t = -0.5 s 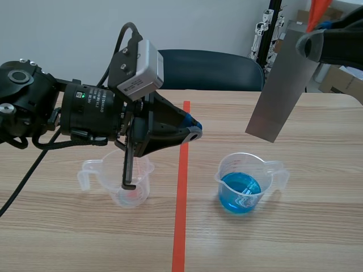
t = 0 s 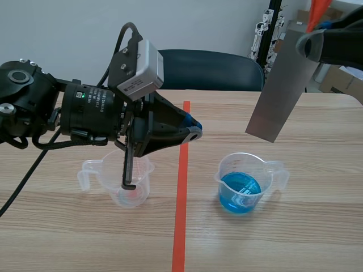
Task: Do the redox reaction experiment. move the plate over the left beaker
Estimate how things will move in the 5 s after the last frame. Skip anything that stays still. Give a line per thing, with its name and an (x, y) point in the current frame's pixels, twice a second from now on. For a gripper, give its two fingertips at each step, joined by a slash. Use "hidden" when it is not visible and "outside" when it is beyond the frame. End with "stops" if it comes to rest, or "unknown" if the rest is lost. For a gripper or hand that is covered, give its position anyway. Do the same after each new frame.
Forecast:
metal plate with red ribbon: (284, 81) (284, 81) (284, 81) (279, 82) (258, 73) (221, 56) (170, 66) (124, 71) (107, 84) (109, 98) (111, 100)
robot's left gripper: (198, 127)/(198, 127) (191, 128)/(191, 128) (143, 136)/(143, 136) (83, 153)/(83, 153) (24, 165)/(43, 190) outside/(37, 244) outside/(36, 263) outside outside (7, 257)/outside (1, 244)/(55, 270)
robot's right gripper: (309, 40)/(309, 40) (309, 40)/(309, 40) (309, 40)/(309, 40) (304, 41)/(304, 40) (279, 28)/(280, 27) (235, 10)/(236, 9) (175, 22)/(175, 22) (128, 31)/(128, 30) (98, 41)/(99, 41) (105, 59)/(105, 59) (105, 61)/(106, 61)

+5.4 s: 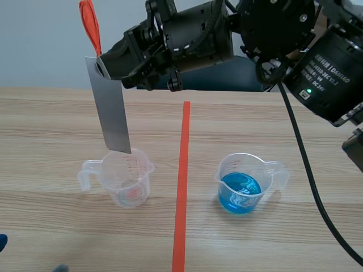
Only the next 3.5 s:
metal plate with red ribbon: (111, 103) (111, 112) stops
robot's right gripper: (104, 65)/(105, 64) (105, 73)/(105, 73) stops

